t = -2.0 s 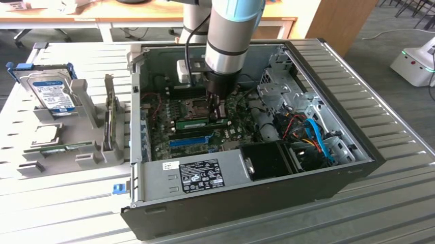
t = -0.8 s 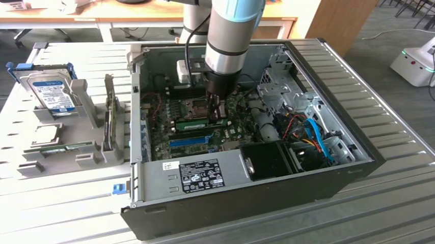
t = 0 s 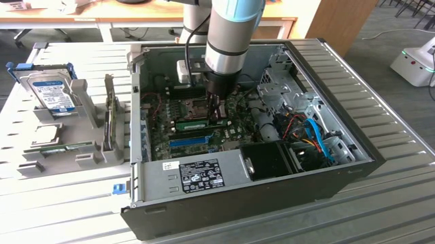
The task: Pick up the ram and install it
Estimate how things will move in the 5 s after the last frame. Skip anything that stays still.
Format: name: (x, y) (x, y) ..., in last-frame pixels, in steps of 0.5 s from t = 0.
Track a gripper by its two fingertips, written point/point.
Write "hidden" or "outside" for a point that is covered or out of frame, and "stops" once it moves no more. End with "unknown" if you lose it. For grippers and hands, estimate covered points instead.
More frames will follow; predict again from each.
black robot gripper: (213, 124)/(213, 120) (213, 124)/(212, 119) (213, 123)/(212, 117) (214, 121)/(212, 115) (214, 119)/(213, 113) (214, 116)/(213, 110) (215, 112)/(213, 107) (215, 109)/(214, 104) (215, 106)/(214, 101) (216, 103)/(215, 98) (216, 100)/(215, 95)

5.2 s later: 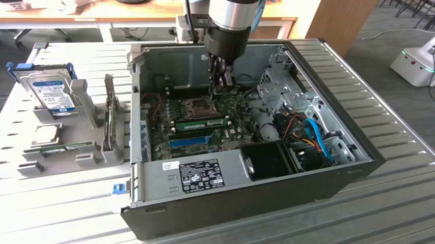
black robot gripper: (216, 99)/(215, 94) (217, 96)/(215, 90) (217, 92)/(216, 87) (217, 89)/(216, 83) (218, 88)/(216, 83) (218, 87)/(217, 81) stops

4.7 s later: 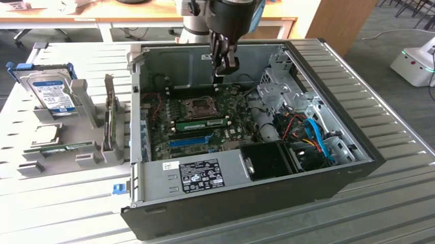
black robot gripper: (218, 83)/(217, 81) (218, 83)/(217, 81) (219, 83)/(218, 81) (221, 83)/(220, 81) (225, 83)/(224, 80) (229, 83)/(228, 80) (232, 83)/(232, 80) (233, 83)/(232, 80) (233, 83)/(232, 81) (232, 86)/(232, 83) (231, 89)/(230, 87)

